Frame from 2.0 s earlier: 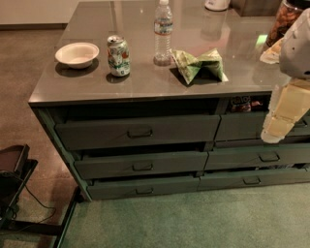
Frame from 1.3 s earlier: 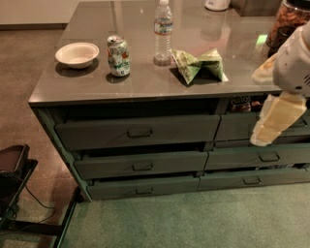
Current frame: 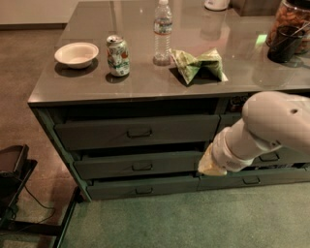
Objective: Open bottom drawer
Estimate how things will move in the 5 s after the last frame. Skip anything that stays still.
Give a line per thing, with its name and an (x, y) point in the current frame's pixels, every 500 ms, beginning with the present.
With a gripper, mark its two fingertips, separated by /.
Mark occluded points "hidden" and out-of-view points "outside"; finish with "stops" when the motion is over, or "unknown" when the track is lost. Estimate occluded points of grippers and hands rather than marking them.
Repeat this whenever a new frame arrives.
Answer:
robot gripper with yellow fingers: (201, 164)/(199, 171) (199, 170)/(198, 177) (196, 178)/(195, 186) (192, 189)/(190, 196) (187, 200)/(185, 206) (186, 202)/(184, 207) (183, 207)/(181, 211) (179, 205)/(178, 210) (175, 203)/(176, 210) (172, 200)/(174, 212) (170, 194)/(172, 218)

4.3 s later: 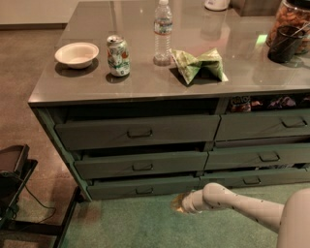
robot gripper with yellow fingers: (172, 202)/(174, 209) (171, 196)/(173, 216) (169, 189)/(171, 223) (166, 184)/(170, 227) (163, 182)/(167, 223) (162, 178)/(165, 219) (161, 176)/(163, 215) (160, 175)/(163, 213) stops

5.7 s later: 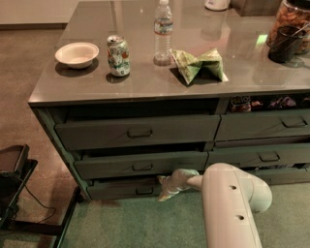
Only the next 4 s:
dark gray drawer with handle: (144, 187) (144, 189) (144, 190) (144, 191) (144, 192) (144, 193) (144, 193) (144, 195) (144, 196)
robot gripper with yellow fingers: (158, 177)/(159, 201) (158, 179)/(159, 199) (158, 181)/(158, 197) (158, 183)/(158, 197) (158, 184)/(158, 200) (158, 185)/(159, 203) (160, 185)/(163, 218) (161, 187)/(163, 222) (161, 189)/(164, 226)

